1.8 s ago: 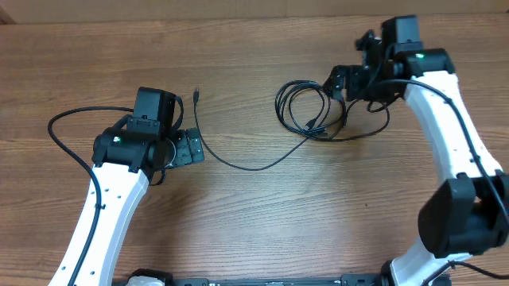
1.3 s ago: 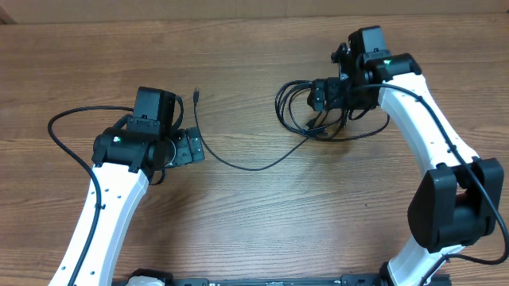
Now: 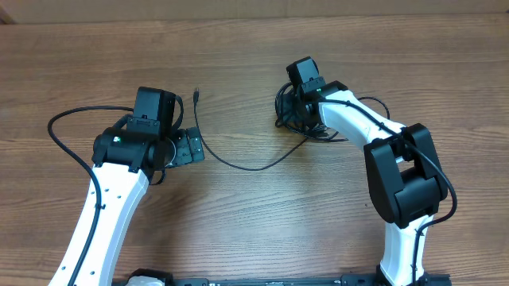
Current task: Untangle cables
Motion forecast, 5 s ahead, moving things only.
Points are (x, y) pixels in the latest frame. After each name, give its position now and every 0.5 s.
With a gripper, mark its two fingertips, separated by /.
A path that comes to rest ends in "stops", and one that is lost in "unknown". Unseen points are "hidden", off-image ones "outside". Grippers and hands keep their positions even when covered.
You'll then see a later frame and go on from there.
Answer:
black cable with silver plug: (332, 114) (335, 114) (340, 107) (352, 89) (329, 78) (306, 84) (304, 90) (305, 96) (347, 102) (389, 109) (390, 128)
black USB cable: (310, 110) (311, 112) (314, 108) (325, 96) (318, 83) (289, 97) (288, 118) (287, 138) (292, 136) (297, 134) (297, 133)
thin black cable: (269, 131) (269, 131) (270, 129) (277, 118) (280, 109) (272, 115) (270, 126) (269, 135) (270, 133) stops
robot's left gripper: (153, 157)/(194, 147) (153, 158)/(194, 147) (153, 158)/(194, 147) (153, 156)/(194, 146) (153, 154)/(195, 144) (193, 76)/(231, 79) (228, 81)/(255, 104) (234, 102)/(257, 125) (216, 127)/(244, 143) (178, 140)/(216, 142) (176, 144)/(214, 143)
robot's right gripper: (284, 110)/(305, 110) (303, 112)/(303, 112) (331, 73)/(331, 73) (417, 34)/(417, 34) (310, 36)/(310, 36) (286, 36)/(286, 36) (286, 35)/(286, 35) (288, 32)/(288, 32) outside outside (495, 77)/(503, 82)

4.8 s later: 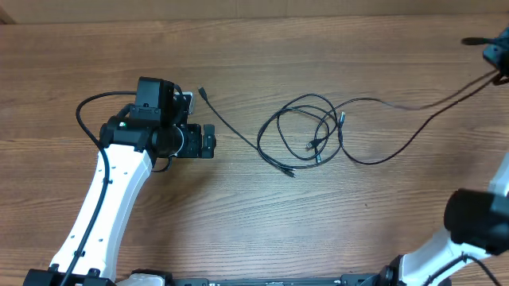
black cable with silver plug: (394, 121) (385, 136) (384, 138) (384, 138) (382, 132) (384, 133) (385, 135) (387, 137) (395, 126) (403, 115) (416, 119)
black USB cable: (297, 133) (297, 133) (297, 133) (297, 133) (297, 133) (303, 132) (308, 130) (313, 129) stops
thin black cable: (271, 131) (271, 131) (271, 131) (271, 131) (271, 131) (275, 131) (279, 131) (282, 131) stops
robot's right gripper: outside (445, 67)/(479, 89) (349, 78)/(383, 90) (318, 85)/(343, 103) (342, 95)/(342, 95) (448, 79)/(449, 80) (415, 114)/(453, 139) (396, 149)/(423, 179) (395, 157)/(409, 182) (414, 140)/(414, 140) (505, 67)/(505, 67)

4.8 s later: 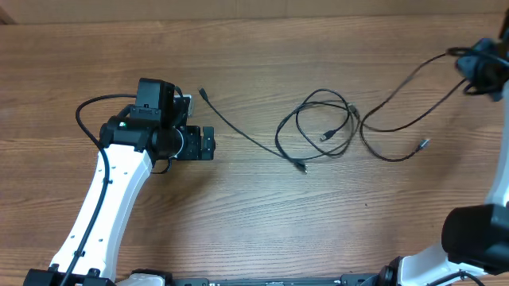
black cable with silver plug: (407, 109) (428, 133) (446, 153) stops
black USB cable: (317, 128) (317, 128) (317, 128) (314, 128) (312, 127) (308, 124) (298, 106) (289, 89) (282, 83) (278, 84) (276, 86)
thin black cable: (286, 131) (286, 131) (286, 131) (284, 130) (283, 129) (281, 128) (276, 122) (272, 117) (270, 114) stops
robot's left gripper: (175, 147)/(214, 146) (175, 147)/(214, 146) (176, 137)/(215, 137) (165, 150)/(205, 146) (164, 150)/(204, 146) (164, 152)/(204, 148) (164, 151)/(204, 147) (170, 137)/(209, 134) (201, 115)/(235, 126) (216, 100)/(248, 118) (231, 91)/(257, 106)
robot's right gripper: (476, 72)/(476, 72) outside (410, 88)/(446, 104) (352, 118)/(386, 124) (337, 132)/(341, 133) (308, 105)/(308, 105) (298, 15)/(298, 15) (289, 15)/(289, 15) (273, 29)/(273, 29) stops

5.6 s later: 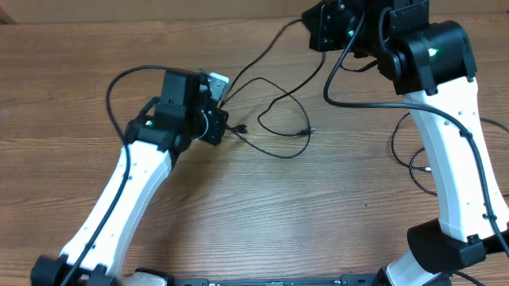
black USB cable: (274, 87) (256, 135) (233, 137) (223, 145) (224, 151) (224, 151) (224, 151) (226, 147) (237, 125) (248, 103) (257, 86)
thin black cable: (264, 118) (255, 119) (246, 121) (242, 127) (242, 130) (242, 130) (242, 130) (243, 129) (249, 125) (256, 120) (261, 116)
robot's left gripper: (218, 117)/(219, 117) (198, 124)/(198, 124) (161, 133)/(162, 133) (140, 146)/(163, 139) (139, 155)/(174, 146) (130, 174)/(174, 161) (125, 181)/(168, 163) (125, 181)/(168, 163) (125, 181)/(168, 163) (126, 176)/(168, 158) (162, 124)/(202, 119)
robot's right gripper: (311, 18)/(311, 18) (358, 21)/(358, 21) (443, 26)/(443, 26) (468, 25)/(468, 25) (470, 26)/(470, 26) (309, 84)/(335, 81) (248, 121)/(270, 107) (254, 131)/(268, 124) (270, 117)/(270, 117) (276, 21)/(276, 21) (263, 19)/(263, 19)

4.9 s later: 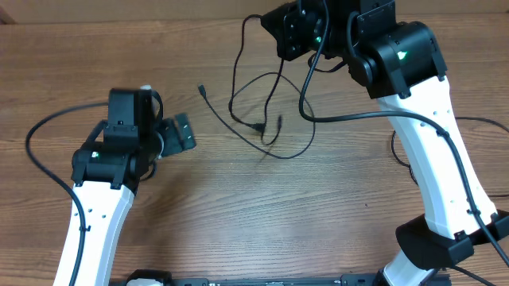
black USB cable: (257, 86) (256, 86) (254, 87) (258, 105) (258, 143) (258, 143) (258, 143) (258, 143) (258, 143) (258, 143) (255, 129)
thin black cable: (261, 116) (260, 116) (258, 115) (253, 121) (240, 127) (238, 132) (233, 139) stops
robot's left gripper: (149, 138)/(190, 126) (196, 102)/(228, 110) (232, 99)/(248, 106) (216, 120)/(217, 120) (201, 127)/(201, 127) (189, 145)/(190, 145) (177, 158)/(196, 160) stops
robot's right gripper: (265, 21)/(265, 21) (268, 13)/(268, 13) (259, 19)/(259, 19) (319, 5)/(319, 5) (345, 27)/(347, 27) (299, 67)/(320, 67) (260, 105)/(281, 104) (248, 117)/(269, 115) (250, 120)/(268, 123) (248, 127)/(258, 130) (241, 118)/(241, 118)

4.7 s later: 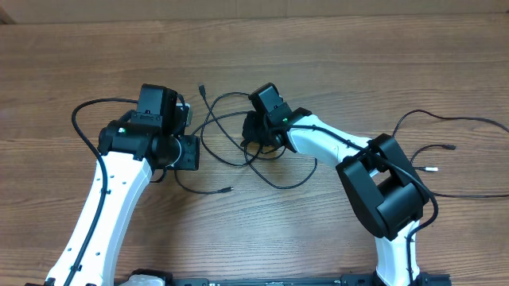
black USB cable: (258, 143) (259, 112) (291, 56) (350, 52) (392, 88) (413, 109) (429, 124) stops
thin black cable: (231, 141) (235, 139) (250, 132) (250, 132) (254, 134) (258, 134) stops
robot's left gripper: (176, 156)/(197, 156) (176, 157)/(197, 157) (176, 156)/(197, 156) (177, 149)/(199, 149) (177, 149)/(199, 149) (177, 149)/(199, 150) (171, 149)/(196, 149) (151, 157)/(183, 149) (147, 159)/(187, 149) stops
robot's right gripper: (250, 130)/(253, 131) (254, 79)/(254, 79) (313, 2)/(313, 2) outside (483, 28)/(483, 28) outside (413, 49)/(455, 64) (336, 74)/(377, 79) (294, 115)/(331, 120) (298, 133)/(331, 138) (298, 131)/(328, 139)

